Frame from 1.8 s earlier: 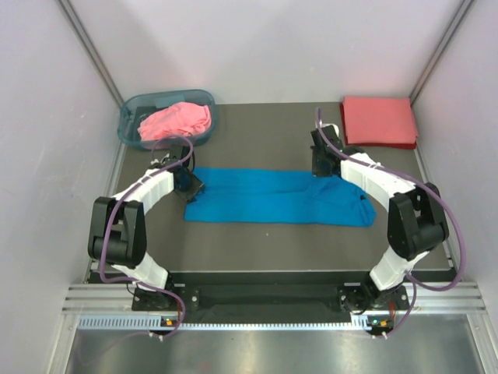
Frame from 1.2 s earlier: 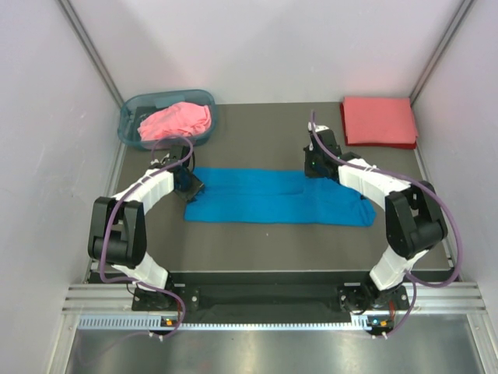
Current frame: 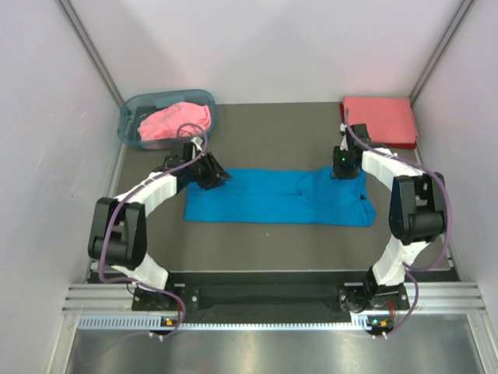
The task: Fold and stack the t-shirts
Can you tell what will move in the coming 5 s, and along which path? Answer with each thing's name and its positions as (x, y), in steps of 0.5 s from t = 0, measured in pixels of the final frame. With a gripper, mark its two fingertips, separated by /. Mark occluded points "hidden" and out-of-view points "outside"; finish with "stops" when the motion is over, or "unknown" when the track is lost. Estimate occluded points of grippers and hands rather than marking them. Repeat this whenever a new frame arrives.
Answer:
robot's left gripper: (225, 182)/(231, 178) (251, 174)/(256, 171) (289, 183)/(294, 182) (293, 184)/(299, 182) (301, 184)/(305, 183) (300, 181)/(300, 181) (296, 179)/(301, 178) (273, 172)/(281, 172) (231, 212)/(239, 210) (223, 210)/(230, 207) (224, 190)/(232, 187)
robot's right gripper: (332, 177)/(339, 178) (332, 175)/(337, 175) (340, 174)/(340, 174) (340, 173)/(340, 173) (340, 175)/(340, 175) (340, 178)/(340, 178) (347, 175)/(350, 175) (358, 200)/(359, 200) (369, 222)/(369, 222) (373, 221)/(373, 221) (369, 202)/(370, 203)

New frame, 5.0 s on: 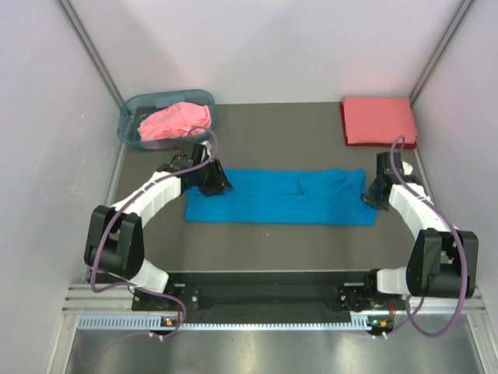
blue t-shirt: (280, 197) (280, 197) (280, 196) (264, 198) (248, 202) (244, 203) (244, 202) (245, 201) (244, 195) (242, 187) (241, 186)
robot's left gripper: (225, 193)/(232, 189) (209, 187)/(216, 182) (198, 190)/(205, 185) (181, 196)/(188, 191) (153, 213)/(159, 207) (163, 186)/(169, 178) (174, 195)/(179, 188) (169, 193)/(174, 186) (156, 195)/(160, 188) (153, 188)/(158, 180) (163, 194)/(169, 187)
robot's right gripper: (371, 204)/(372, 205) (354, 179)/(356, 181) (348, 175)/(352, 178) (338, 168)/(344, 171) (327, 178)/(336, 183) (314, 166)/(325, 169) (318, 170)/(318, 170) (324, 169)/(324, 169) (315, 157)/(315, 157) (304, 139)/(304, 139) (315, 131)/(321, 134)

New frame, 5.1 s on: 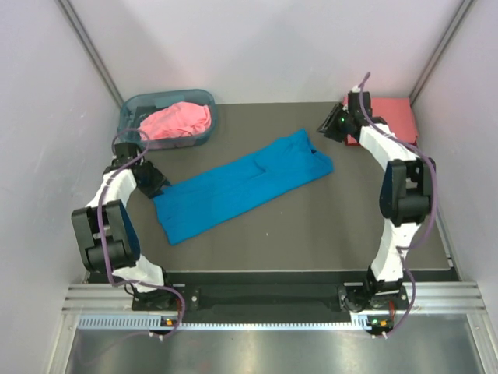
blue t-shirt: (241, 186) (241, 186) (241, 186) (247, 182) (256, 176) (256, 175) (256, 175) (256, 175) (256, 175) (257, 176) (267, 186)
robot's left gripper: (164, 192)/(171, 185) (171, 189)/(178, 182) (175, 190)/(181, 183) (176, 174)/(183, 168) (180, 193)/(188, 186) (179, 201)/(187, 194) (174, 195)/(182, 188) (174, 184)/(182, 177) (179, 189)/(185, 182) (181, 192)/(188, 184) (208, 210)/(218, 205)
robot's right gripper: (318, 132)/(324, 135) (328, 167)/(334, 172) (331, 169)/(333, 171) (336, 155)/(336, 155) (330, 129)/(330, 129) (331, 140)/(338, 146) (262, 205)/(272, 208) (222, 233)/(232, 235) (224, 240)/(234, 243) (231, 244)/(231, 244) (274, 261)/(274, 261)

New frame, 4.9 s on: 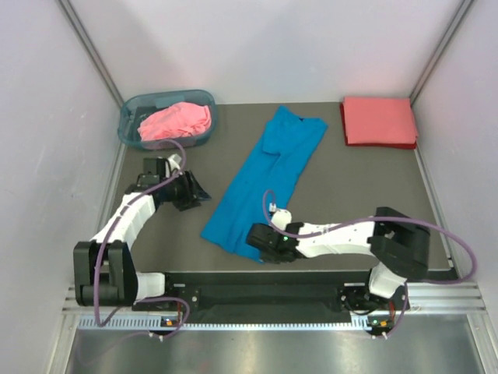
blue t-shirt: (266, 185) (271, 191) (276, 198) (281, 205) (281, 205) (281, 205) (281, 205) (281, 205) (282, 202) (283, 193) (285, 180)
robot's left gripper: (201, 204)/(210, 198) (225, 230)/(235, 227) (228, 261)/(239, 258) (232, 266)/(242, 263) (234, 269)/(244, 266) (234, 274)/(242, 272) (234, 277)/(241, 275) (244, 267)/(244, 267) (250, 256)/(250, 256) (253, 237)/(253, 237) (253, 193)/(253, 193)
robot's right gripper: (264, 256)/(264, 256) (303, 277)/(303, 277) (306, 280)/(308, 280) (303, 285)/(309, 286) (306, 286)/(307, 287) (306, 286)/(306, 286) (306, 288)/(306, 288) (303, 285)/(303, 285) (309, 278)/(309, 278) (315, 258)/(315, 258) (323, 210)/(323, 210)

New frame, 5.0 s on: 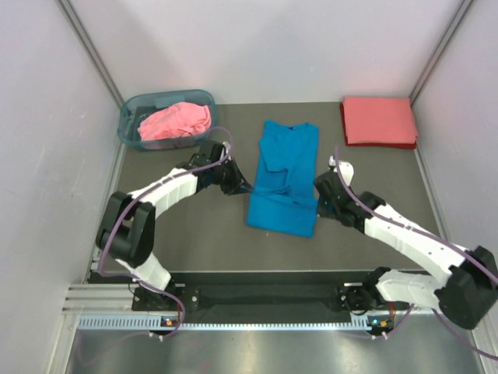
blue t-shirt: (285, 180) (285, 174) (285, 171) (285, 171) (285, 171) (285, 171) (285, 171) (286, 171) (286, 173) (286, 186) (286, 192)
robot's left gripper: (253, 190)/(253, 190) (256, 163)/(256, 163) (253, 162)/(255, 161) (250, 165)/(252, 164) (257, 180)/(258, 179) (255, 198)/(256, 197) (248, 213)/(251, 212) (245, 212)/(250, 210) (249, 213)/(249, 213) (247, 228)/(247, 228) (246, 236)/(246, 236)
robot's right gripper: (322, 207)/(322, 207) (318, 180)/(318, 180) (318, 176)/(320, 176) (315, 174)/(316, 174) (309, 193)/(311, 193) (306, 201)/(308, 202) (311, 220)/(314, 220) (308, 219)/(315, 221) (309, 221)/(310, 222) (316, 236)/(316, 236) (317, 246)/(317, 246)

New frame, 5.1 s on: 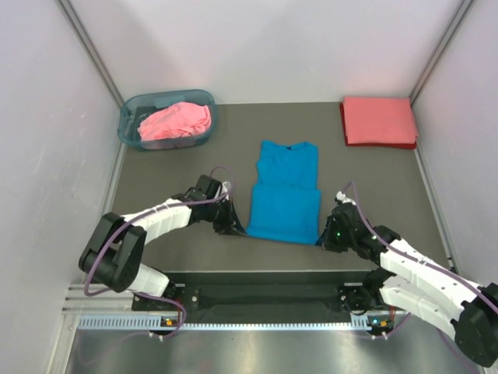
blue t-shirt: (286, 193) (286, 181) (286, 172) (287, 161) stops
robot's left gripper: (246, 234)/(246, 234) (253, 187)/(253, 187) (258, 149)/(258, 149) (265, 130)/(265, 130) (269, 121)/(269, 120) (259, 137)/(260, 136) (266, 168)/(267, 167) (273, 157)/(273, 157) (259, 170)/(260, 170) (275, 138)/(276, 138) (261, 146)/(261, 145)
robot's right gripper: (318, 243)/(318, 243) (320, 212)/(320, 212) (321, 172)/(321, 172) (321, 149)/(321, 149) (320, 143)/(322, 143) (310, 148)/(314, 149) (301, 179)/(302, 180) (298, 175)/(299, 175) (305, 181)/(308, 183) (313, 167)/(316, 168) (320, 166)/(324, 168)

